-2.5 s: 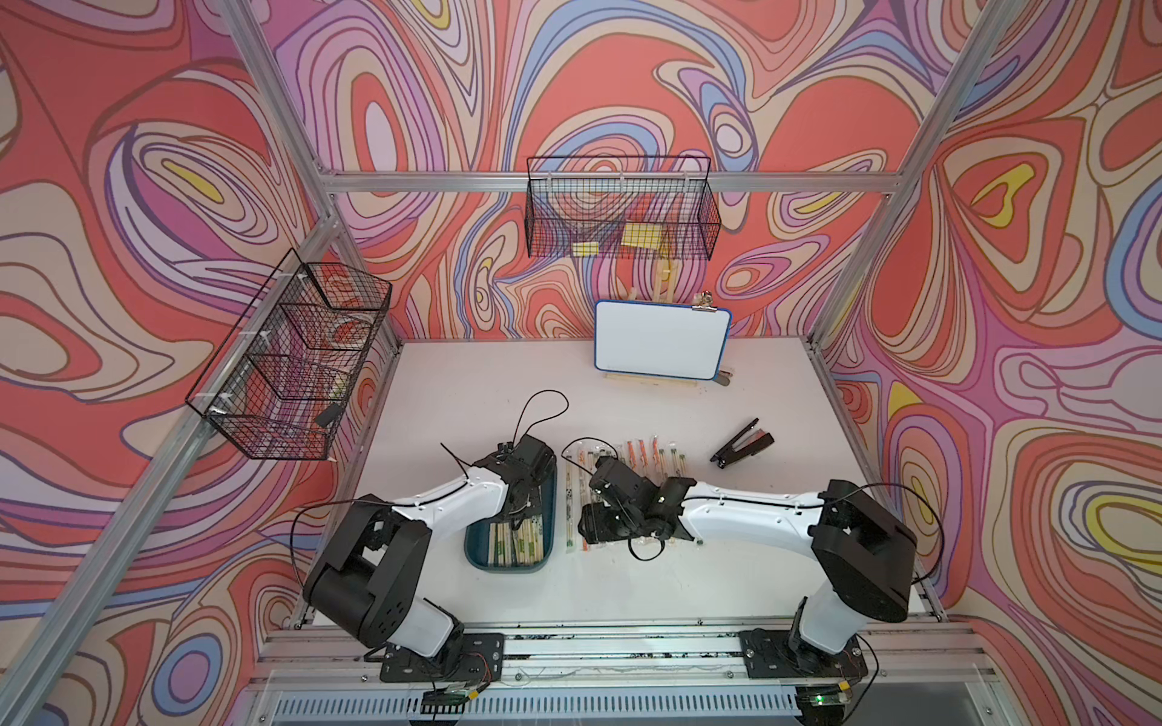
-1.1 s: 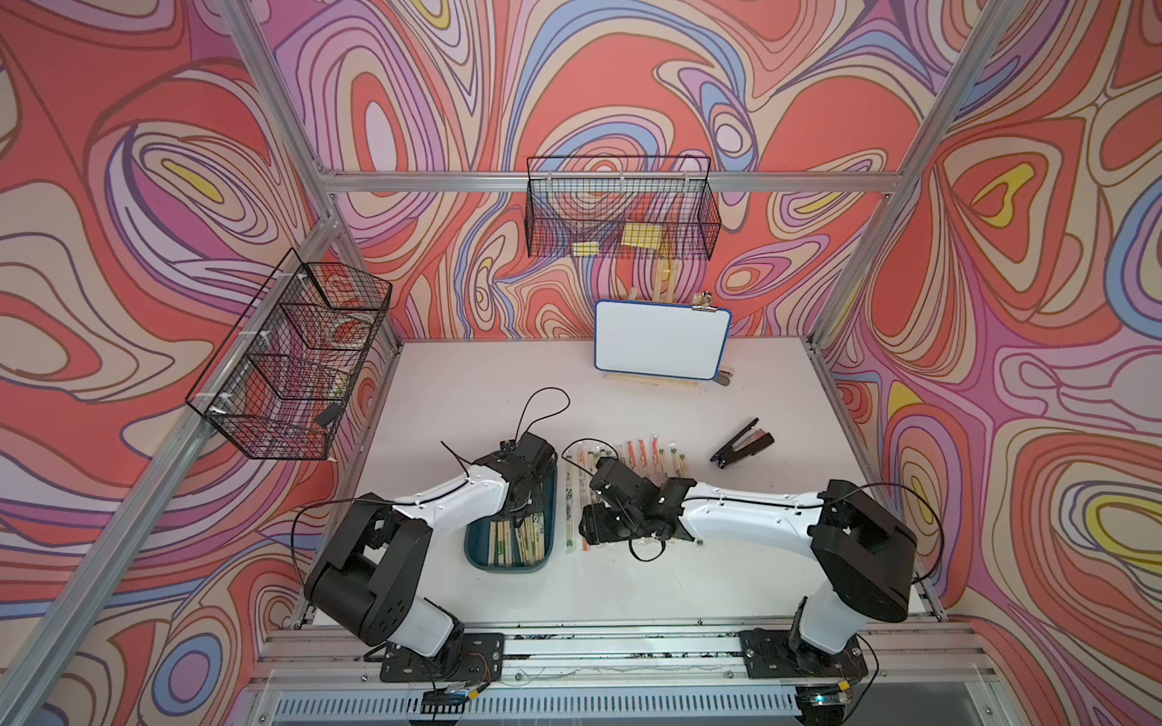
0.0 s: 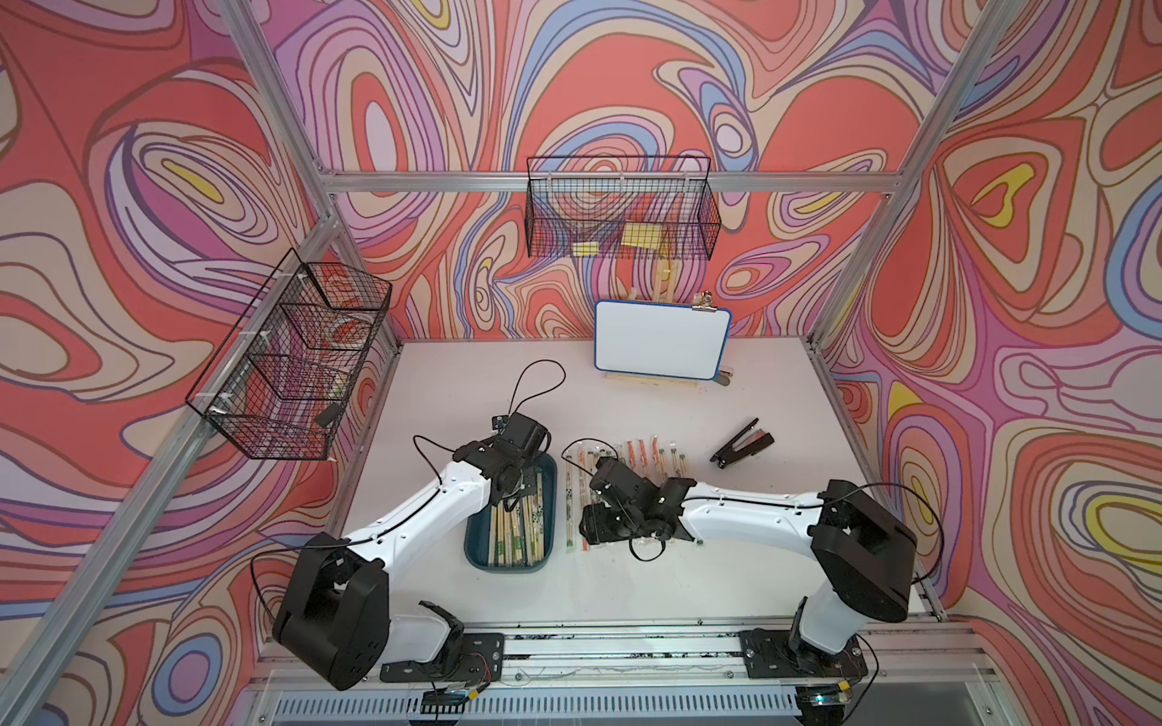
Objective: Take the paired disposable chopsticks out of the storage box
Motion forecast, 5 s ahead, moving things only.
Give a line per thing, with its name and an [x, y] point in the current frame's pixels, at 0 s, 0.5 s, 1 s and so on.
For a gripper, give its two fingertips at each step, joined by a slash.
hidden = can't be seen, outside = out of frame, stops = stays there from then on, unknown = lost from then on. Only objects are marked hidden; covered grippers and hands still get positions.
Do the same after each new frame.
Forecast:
robot's left gripper: [507, 483]/[515, 482] [512, 503]/[520, 502] stops

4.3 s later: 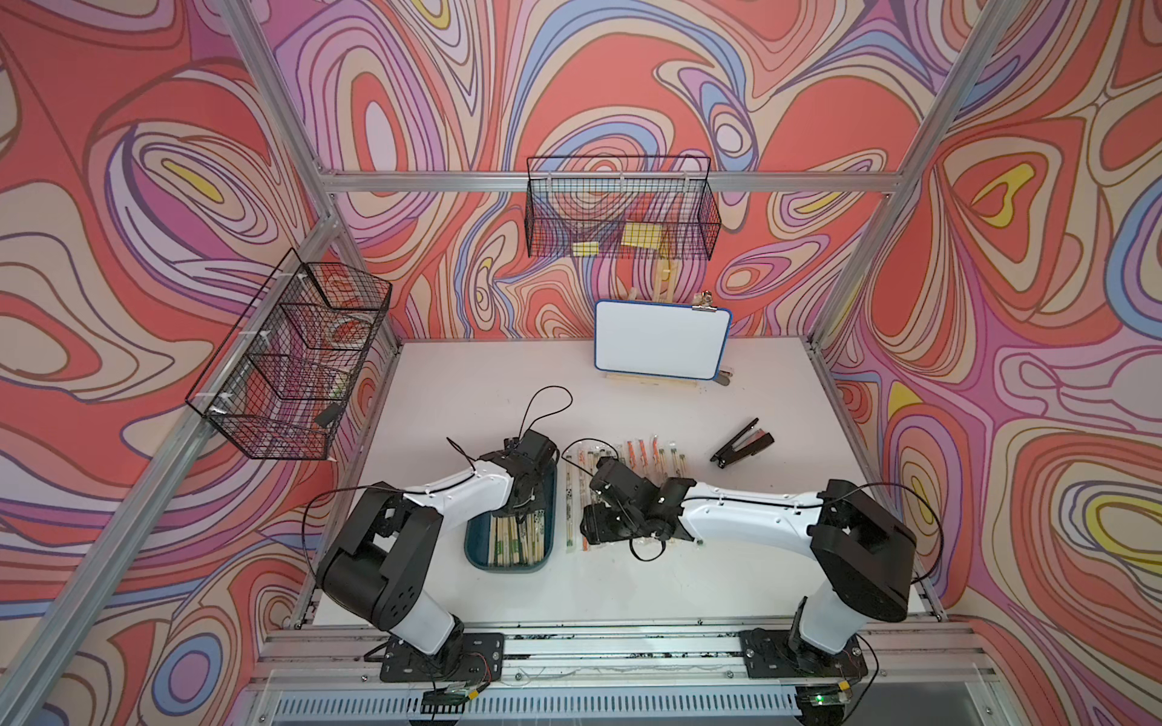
robot's left gripper: [519, 504]/[524, 503] [520, 502]/[520, 502] [517, 500]/[518, 500] [516, 493]/[516, 493] [515, 494]/[523, 493] [522, 500]/[528, 499] [524, 500]/[532, 499] [529, 499]/[530, 498] [523, 497]/[525, 496] [517, 479]/[518, 478] [549, 454]/[551, 454]
robot's right gripper: [581, 530]/[607, 527] [582, 531]/[608, 528] [582, 531]/[608, 528] [582, 531]/[608, 528] [582, 531]/[608, 528] [582, 531]/[608, 528] [583, 532]/[609, 529] [583, 532]/[609, 529] [581, 531]/[607, 527] [582, 530]/[607, 527] [596, 510]/[622, 509]

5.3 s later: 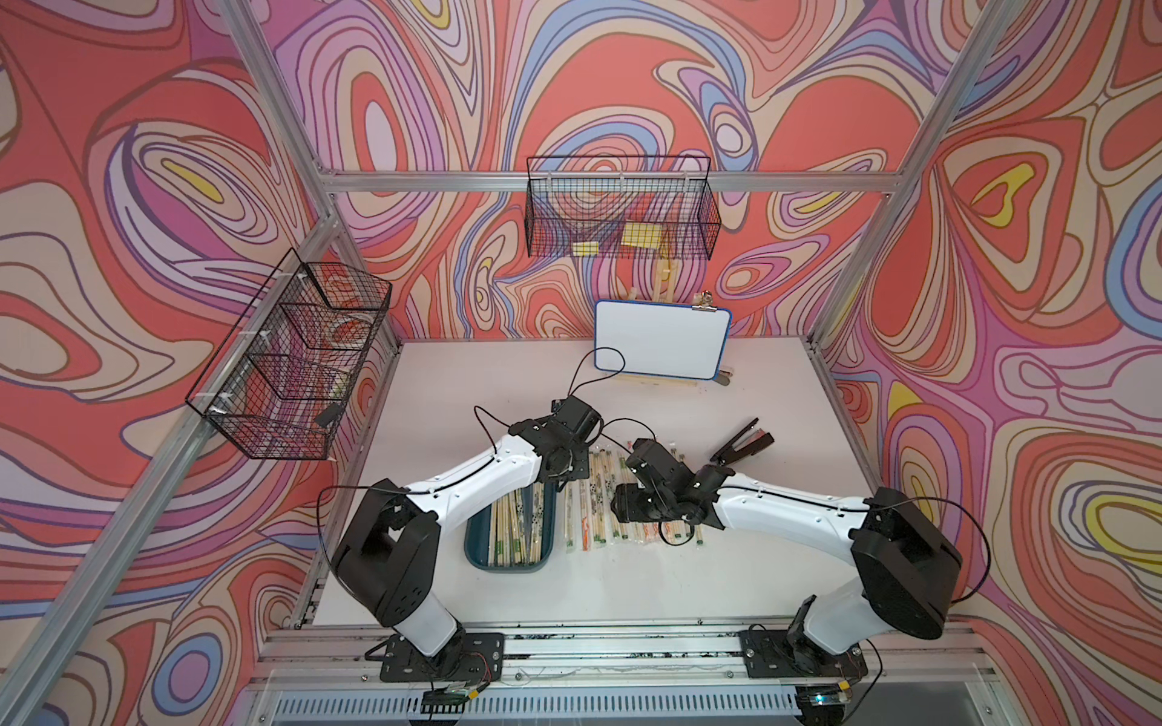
robot's left gripper: [568, 467]/[570, 467] [570, 472]/[572, 472] [553, 480]/[555, 480] [556, 478]/[560, 478] [554, 464]/[577, 463] [504, 471]/[532, 465] [504, 495]/[517, 491] [512, 505]/[524, 502] [516, 506]/[523, 504] [517, 502]/[520, 502] [511, 493]/[514, 492]

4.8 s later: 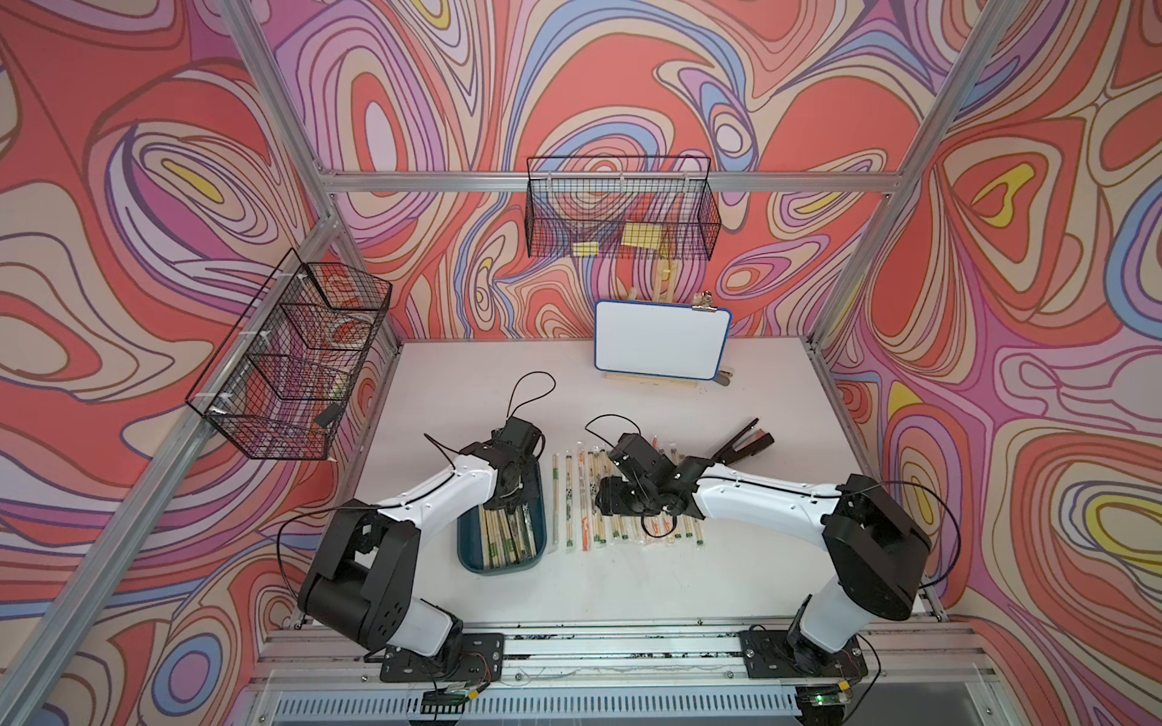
wrapped chopstick pair with green print: [507, 515] [505, 514] [505, 514] [505, 514] [505, 514] [505, 514] [504, 511] [501, 503] [540, 498] stops
robot's left gripper: [514, 495]/[517, 495] [504, 493]/[507, 492] [494, 503]/[505, 500] [496, 504]/[506, 501] [501, 504]/[510, 502] [505, 504]/[507, 503] [500, 500]/[502, 500] [502, 474]/[504, 474] [546, 464]/[548, 464] [552, 478]/[554, 478] [538, 487]/[540, 487]

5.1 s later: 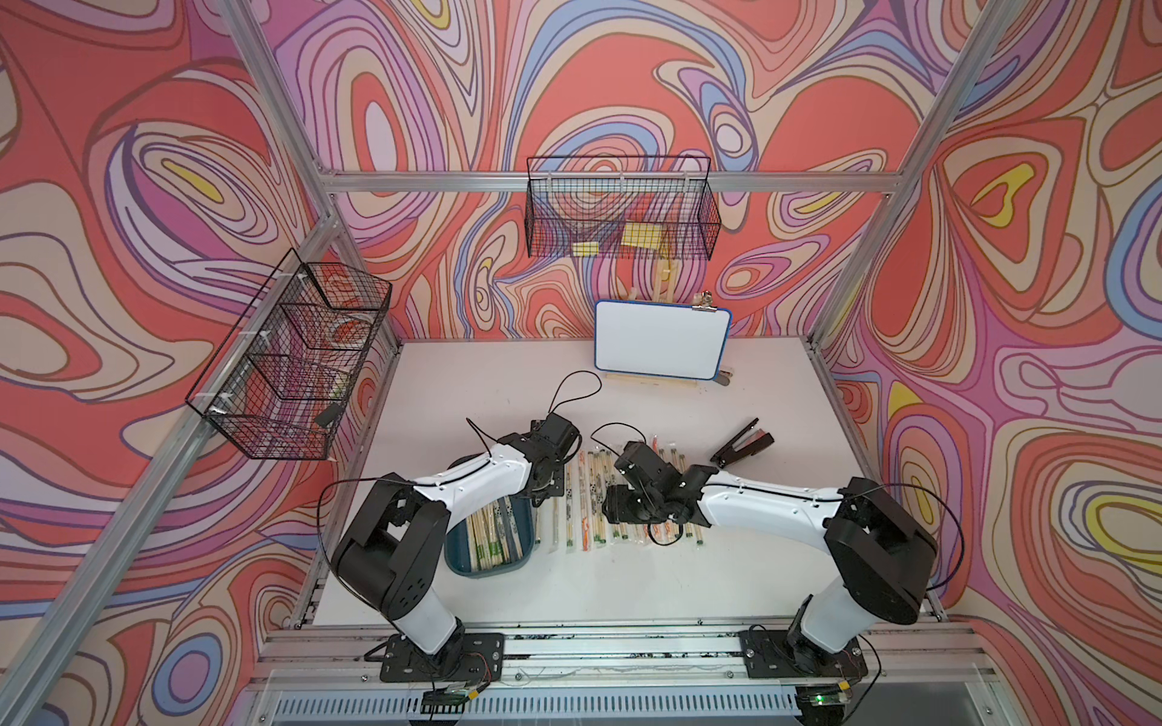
robot's left gripper: [539, 487]/[541, 487] [547, 487]/[549, 487] [544, 478]/[564, 477] [492, 484]/[511, 478] [483, 513]/[496, 509] [487, 517]/[497, 514] [490, 514]/[495, 513] [489, 504]/[492, 503] [489, 503]/[490, 503] [489, 498]/[489, 497] [482, 505]/[495, 501]
robot's right gripper: [603, 510]/[628, 511] [605, 512]/[630, 513] [605, 511]/[630, 513] [575, 514]/[601, 513] [551, 523]/[576, 521] [542, 525]/[566, 522] [532, 530]/[557, 526] [527, 533]/[552, 529] stops

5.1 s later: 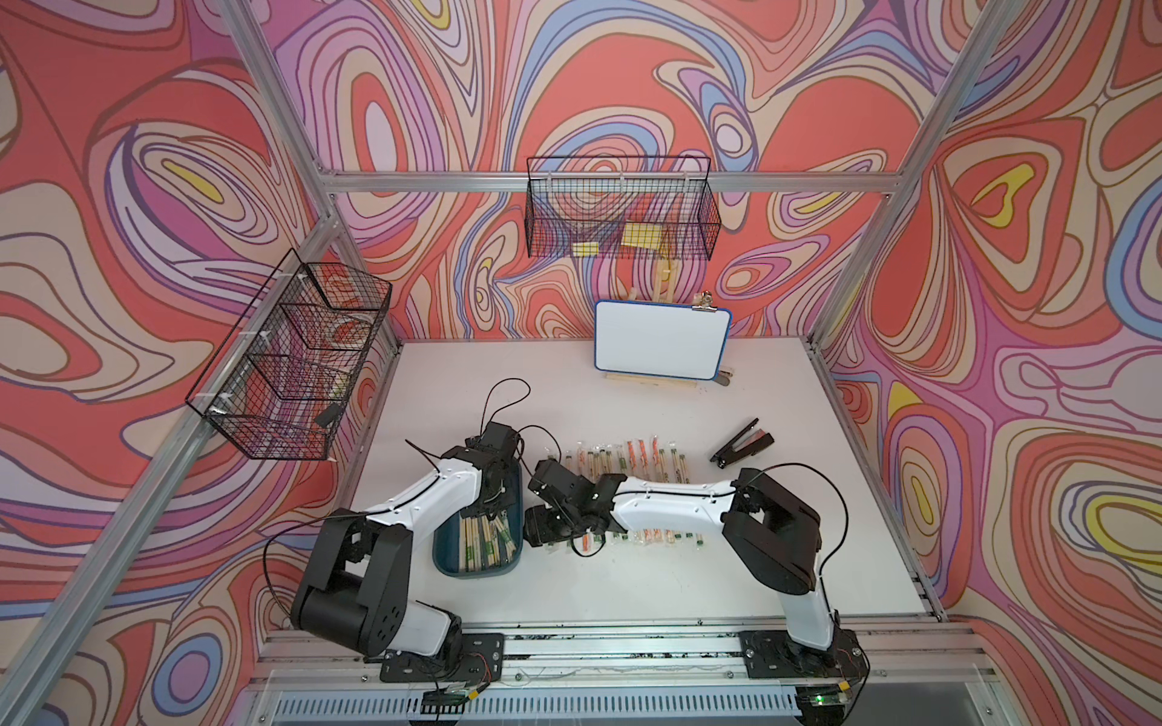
wrapped chopstick pair with green print: [494, 517] [494, 517] [493, 509] [490, 496] [508, 492] [546, 500] [561, 501] stops
robot's left gripper: [482, 506]/[495, 502] [486, 505]/[494, 503] [489, 499]/[492, 498] [488, 468]/[491, 467] [520, 462]/[523, 461] [550, 470]/[553, 469] [565, 477]/[568, 477] [563, 482]/[566, 482] [556, 475]/[577, 474] [518, 445]/[550, 439] [494, 486]/[511, 480]
robot's right gripper: [523, 535]/[548, 531] [523, 536]/[548, 531] [523, 536]/[548, 531] [522, 535]/[547, 531] [562, 510]/[588, 508] [602, 503]/[627, 504] [609, 508]/[635, 509] [612, 508]/[638, 510] [613, 507]/[639, 508] stops

